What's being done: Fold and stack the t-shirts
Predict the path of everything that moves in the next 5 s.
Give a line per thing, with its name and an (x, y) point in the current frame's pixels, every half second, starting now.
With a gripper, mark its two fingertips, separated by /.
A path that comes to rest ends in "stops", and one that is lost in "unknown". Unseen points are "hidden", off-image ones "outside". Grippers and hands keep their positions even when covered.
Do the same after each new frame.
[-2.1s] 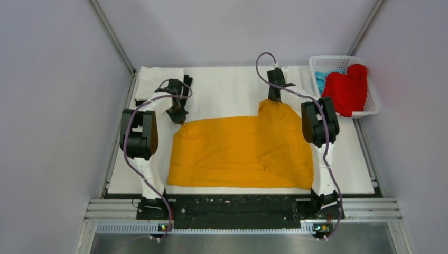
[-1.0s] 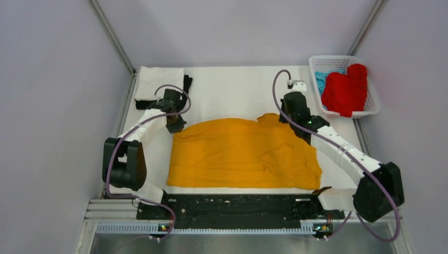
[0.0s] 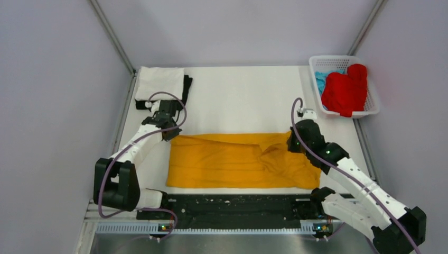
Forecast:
orange t-shirt: (244, 161) (244, 162) (244, 162) (242, 161) (239, 153) (239, 138) (241, 135) stops
robot's left gripper: (174, 135)/(174, 135) (170, 146)/(176, 142) (168, 139)/(184, 128) (186, 149)/(201, 139) (182, 150)/(196, 138) (207, 164)/(220, 151) (232, 173)/(247, 163) (211, 165)/(229, 158) (198, 182)/(215, 180) (213, 182)/(216, 181) (215, 182)/(215, 182)
robot's right gripper: (288, 141)/(289, 141) (284, 162)/(287, 163) (276, 159)/(296, 163) (270, 152)/(288, 159) (268, 138)/(284, 147) (241, 91)/(256, 96) (222, 81)/(235, 83) (234, 85)/(251, 85) (248, 170)/(266, 167) (246, 191)/(261, 187) (253, 187)/(254, 187)

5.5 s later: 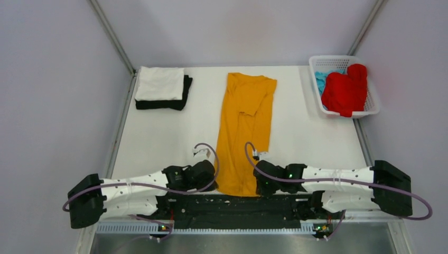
orange t-shirt: (245, 133) (246, 124) (246, 115) (246, 113) (246, 113) (246, 113) (246, 113) (248, 116) (244, 133) stops
robot's left gripper: (217, 186)/(217, 186) (220, 139)/(220, 139) (223, 119)/(223, 119) (224, 114)/(229, 113) (213, 111)/(230, 108) (208, 144)/(224, 139) (219, 144)/(219, 144) (220, 144)/(220, 144) (211, 164)/(211, 164) (210, 142)/(210, 142) (219, 113)/(219, 113)
robot's right gripper: (257, 191)/(258, 191) (259, 151)/(259, 151) (261, 131)/(261, 131) (262, 126)/(264, 126) (256, 118)/(274, 120) (259, 149)/(276, 152) (261, 150)/(270, 152) (263, 152)/(263, 152) (259, 177)/(259, 177) (265, 162)/(265, 162) (274, 138)/(274, 138)

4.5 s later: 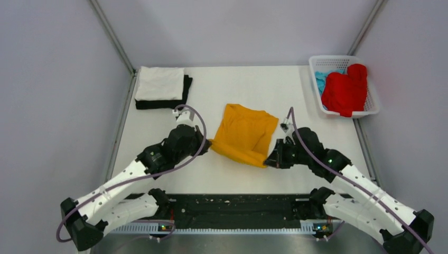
orange t-shirt: (245, 135) (244, 132) (244, 128) (243, 127) (243, 127) (244, 128) (246, 129) (246, 129) (244, 127) (223, 111) (202, 95)
robot's left gripper: (210, 143)/(210, 143) (219, 113)/(219, 113) (225, 103)/(225, 103) (218, 99)/(234, 94) (233, 100)/(247, 95) (230, 105)/(244, 100) (212, 102)/(229, 97) (214, 125)/(229, 121) (229, 128)/(232, 128) (218, 114)/(218, 114) (188, 84)/(188, 84)
robot's right gripper: (265, 162)/(265, 162) (273, 138)/(273, 138) (271, 127)/(271, 127) (267, 111)/(282, 117) (254, 112)/(266, 118) (254, 110)/(265, 116) (271, 102)/(287, 106) (283, 126)/(300, 130) (286, 130)/(303, 136) (291, 132)/(310, 138) (294, 132)/(313, 139)

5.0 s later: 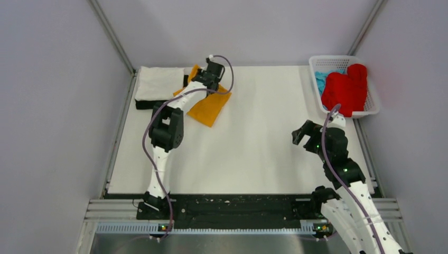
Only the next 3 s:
orange t-shirt: (204, 97) (185, 75) (177, 66) (167, 75) (162, 80) stops
robot's left gripper: (189, 86)/(189, 87) (179, 63)/(179, 63) (172, 53)/(172, 53) (152, 58)/(153, 58) (140, 64)/(158, 66) (157, 97)/(176, 90) (172, 143)/(188, 136)
robot's right gripper: (294, 132)/(313, 139) (295, 133)/(314, 140) (296, 132)/(316, 140) (298, 133)/(317, 140) (299, 133)/(318, 142) (294, 135)/(313, 142) (292, 143)/(310, 151)

